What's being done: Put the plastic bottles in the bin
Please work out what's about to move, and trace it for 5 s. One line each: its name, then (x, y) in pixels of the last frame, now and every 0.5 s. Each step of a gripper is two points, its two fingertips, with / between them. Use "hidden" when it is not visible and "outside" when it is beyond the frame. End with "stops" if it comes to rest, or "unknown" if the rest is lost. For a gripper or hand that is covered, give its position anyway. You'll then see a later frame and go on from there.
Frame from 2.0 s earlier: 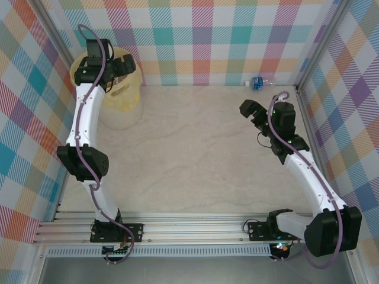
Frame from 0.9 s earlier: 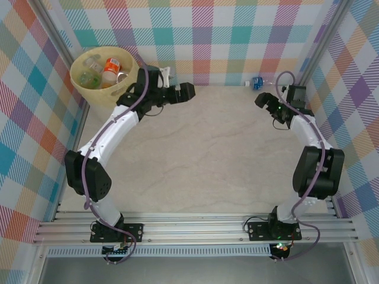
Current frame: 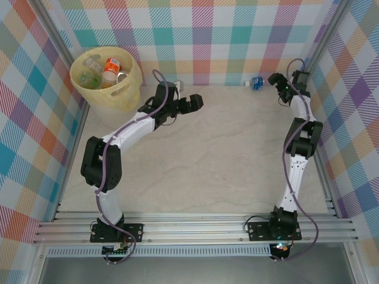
clear bottle with blue label: (260, 83) (260, 83) (253, 83) (245, 83) (220, 82) (204, 90) (198, 96) (200, 95) stops
robot's left gripper: (184, 106)/(201, 101) (184, 111)/(201, 107) (190, 109)/(206, 107) (196, 105)/(211, 102) (194, 96)/(208, 89) (184, 100)/(195, 89) (185, 97)/(196, 86) (189, 102)/(201, 94) (192, 110)/(203, 103) (194, 97)/(210, 94) (193, 107)/(210, 105)
robot's right gripper: (271, 79)/(280, 92) (269, 79)/(278, 90) (265, 76)/(274, 85) (250, 78)/(259, 83) (225, 79)/(233, 79) (206, 88)/(213, 87) (212, 80)/(223, 84) (204, 93)/(210, 100) (204, 105)/(209, 110) (219, 111)/(228, 121) (227, 109)/(239, 121)

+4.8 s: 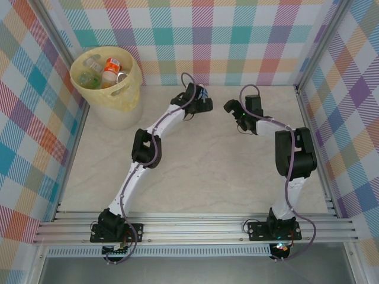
clear bottle with blue label: (202, 96) (201, 96) (198, 100) (186, 101) (167, 89) (137, 78) (102, 67) (90, 67) (91, 70) (90, 79) (94, 82)
robot's left gripper: (192, 107)/(209, 105) (195, 109)/(207, 107) (193, 113)/(204, 112) (179, 119)/(191, 118) (164, 108)/(177, 107) (127, 93)/(143, 89) (97, 86)/(112, 79) (90, 85)/(102, 75) (88, 84)/(105, 69) (72, 67)/(89, 49) (82, 73)/(97, 58)
robot's right gripper: (227, 107)/(238, 120) (229, 109)/(241, 122) (238, 110)/(253, 122) (241, 108)/(257, 116) (225, 106)/(239, 108) (223, 104)/(236, 105) (222, 103)/(237, 104) (223, 103)/(237, 104) (223, 103)/(238, 104) (224, 104)/(239, 106) (223, 106)/(239, 108)

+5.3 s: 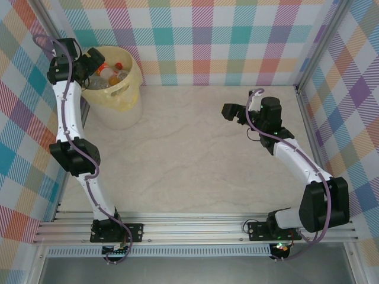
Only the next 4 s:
robot's left gripper: (83, 74)/(98, 58) (86, 73)/(102, 58) (105, 101)/(123, 91) (94, 140)/(112, 127) (104, 147)/(124, 139) (115, 143)/(135, 139) stops
robot's right gripper: (223, 106)/(239, 108) (231, 103)/(248, 107) (245, 108)/(265, 114) (258, 124)/(279, 132) (264, 133)/(285, 139) (257, 134)/(278, 137) (254, 136)/(274, 138) (251, 133)/(271, 134) (249, 135)/(268, 135)

